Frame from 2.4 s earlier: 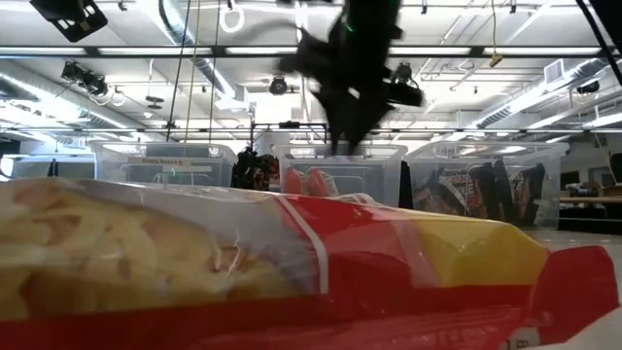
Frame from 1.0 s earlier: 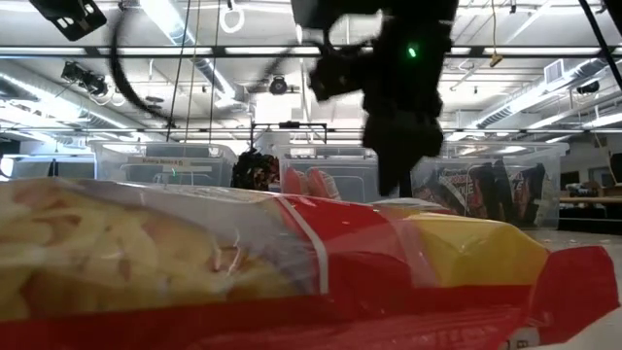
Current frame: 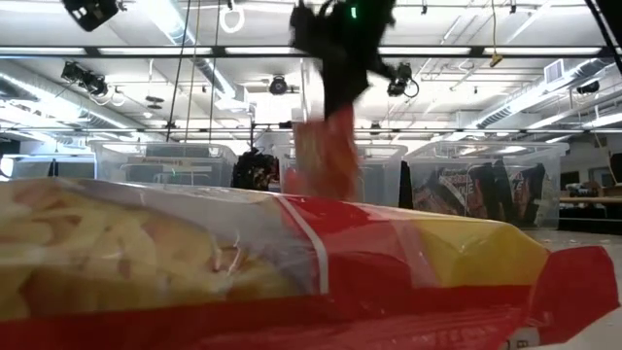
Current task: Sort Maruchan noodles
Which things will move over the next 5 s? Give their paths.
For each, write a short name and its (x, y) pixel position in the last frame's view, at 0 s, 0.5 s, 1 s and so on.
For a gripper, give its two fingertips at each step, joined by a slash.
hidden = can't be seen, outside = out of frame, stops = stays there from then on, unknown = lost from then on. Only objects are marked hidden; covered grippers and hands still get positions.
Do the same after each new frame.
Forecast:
orange noodle packet: (327, 158) (343, 117) (346, 157) (345, 185) (345, 194) (349, 198) stops
robot's left gripper: (114, 1)/outside outside outside outside outside (92, 23)/outside (43, 134)/(29, 126) (47, 205)/(31, 207) (120, 160)/(108, 152) (12, 214)/(9, 218) (226, 132)/(227, 106)
robot's right gripper: (330, 129)/(330, 129) (349, 88)/(349, 88) (340, 135)/(341, 135) (340, 162)/(341, 162) (334, 168)/(339, 169) (330, 134)/(337, 137) (304, 40)/(311, 46) outside outside outside outside/(277, 9)

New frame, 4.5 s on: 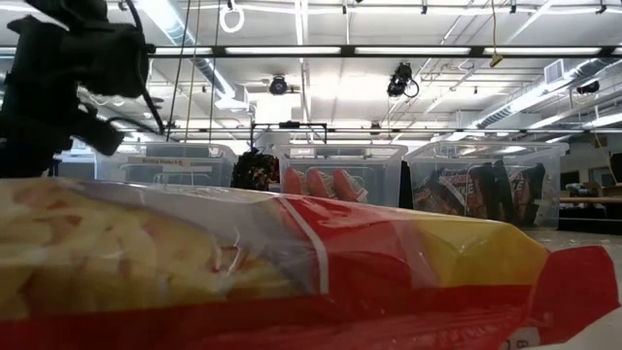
orange noodle packet: hidden hidden hidden hidden hidden hidden (271, 156) (320, 115) (360, 112) (373, 154) (386, 195)
robot's left gripper: (12, 214)/(9, 218) (226, 132)/(227, 106) (154, 100)/(151, 83) (142, 51)/(135, 27) (131, 28)/(122, 1) (132, 27)/(122, 1) (134, 29)/(125, 3) (146, 15)/outside (150, 10)/outside outside (143, 38)/(136, 18)
robot's right gripper: outside outside/(277, 9) (192, 71)/(206, 81) (276, 203)/(286, 196) (302, 158)/(308, 151) (291, 233)/(296, 208) (280, 221)/(281, 219) (315, 59)/(317, 59) (348, 99)/(349, 100) (364, 159)/(365, 159) (368, 167)/(376, 168)

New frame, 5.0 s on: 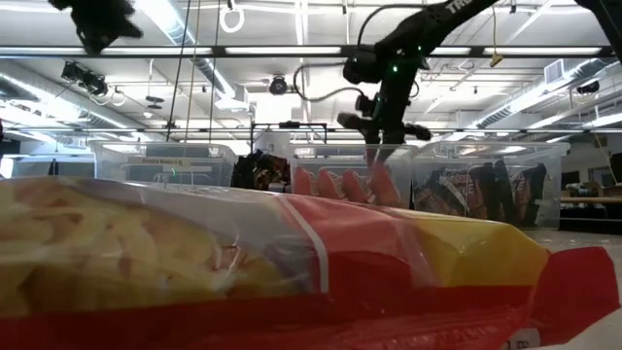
red and yellow noodle packet: hidden hidden hidden hidden hidden hidden hidden hidden hidden (135, 51) (162, 98)
robot's left gripper: (143, 38)/(136, 18) (135, 131)/(143, 129) (142, 180)/(158, 181) (144, 213)/(159, 213) (63, 162)/(59, 158) (71, 169)/(96, 167) (53, 216)/(85, 221) (90, 219)/(92, 219) (177, 82)/(177, 82) (149, 28)/(149, 28) (196, 25)/(196, 25)
robot's right gripper: (368, 167)/(376, 168) (336, 70)/(350, 77) (334, 0)/(348, 12) outside/(346, 12) outside/(342, 10) (333, 11)/(345, 21) (327, 17)/(335, 26) (331, 26)/(338, 33) (337, 16)/(343, 24) outside outside

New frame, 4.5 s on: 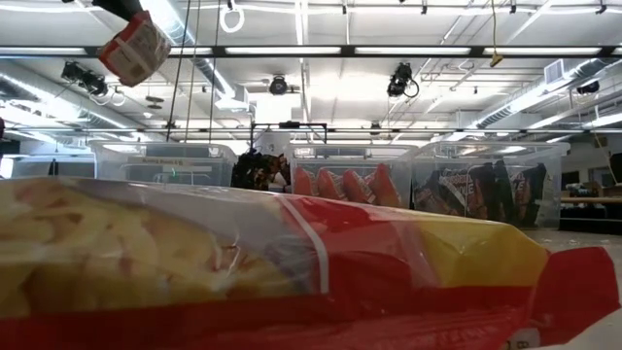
red and yellow noodle packet: (135, 51) (162, 98) (189, 145) (203, 173) (208, 178) (213, 176) (220, 182) (219, 187) (218, 192) stops
clear plastic bin with label: (163, 183) (163, 183) (163, 183) (162, 182) (167, 182) (178, 182) stops
robot's left gripper: (149, 28)/(149, 28) (196, 25)/(196, 25) (208, 116)/(208, 116) (210, 159)/(210, 159) (209, 179)/(209, 179) (225, 153)/(225, 153) (229, 166)/(229, 166) (230, 176)/(231, 174) (230, 162)/(235, 154) (233, 92)/(235, 85) outside

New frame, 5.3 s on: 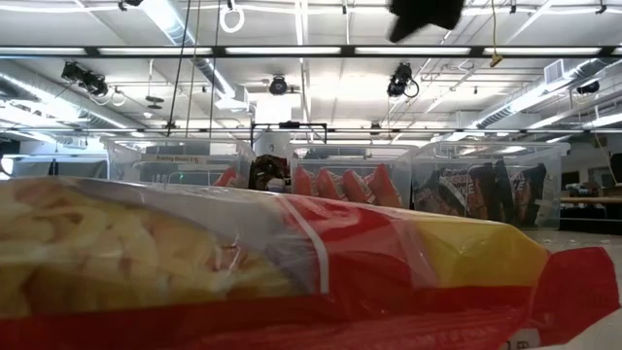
red and yellow noodle packet: (262, 276) (262, 276) (262, 276) (263, 277) (266, 273) (234, 274) (202, 274) (175, 270) (167, 227) (185, 128) (201, 84)
robot's left gripper: outside outside (345, 73)/(322, 37) (370, 221)/(316, 197) (366, 216)/(334, 186) (301, 270)/(242, 232) (261, 244)/(191, 187) (249, 279)/(184, 251) (253, 105)/(253, 105) (220, 24)/(220, 24) (205, 78)/(205, 78)
robot's right gripper: (388, 11)/(390, 40) outside/(518, 14) outside outside outside outside outside outside outside outside/(531, 3) (475, 4)/(481, 27)

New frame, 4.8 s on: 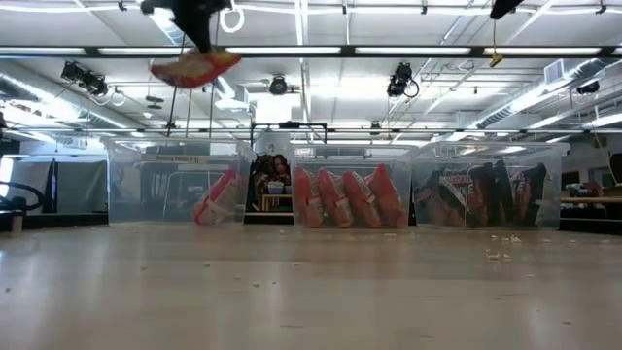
red and yellow noodle packet: (217, 196) (224, 197) (232, 198) (240, 198) (246, 199) stops
red and yellow noodle packet: (195, 69) (209, 105) (222, 142) (235, 178) (241, 182) (238, 189) (230, 195) (220, 200) (215, 203) stops
clear plastic bin with label: (178, 182) (184, 181) (190, 181) (195, 180) (202, 180) stops
robot's left gripper: (209, 51)/(209, 51) (214, 115)/(214, 115) (227, 139)/(227, 140) (245, 153)/(244, 153) (254, 156)/(253, 157) (253, 161)/(252, 161) (259, 143)/(250, 149) (257, 80)/(254, 84) outside outside outside
robot's right gripper: outside/(499, 19) (471, 6)/(479, 29) outside/(496, 26) outside/(497, 27) (492, 0)/(497, 27) (487, 3)/(493, 28) (507, 8)/(510, 33) (557, 21)/(542, 48) outside outside outside

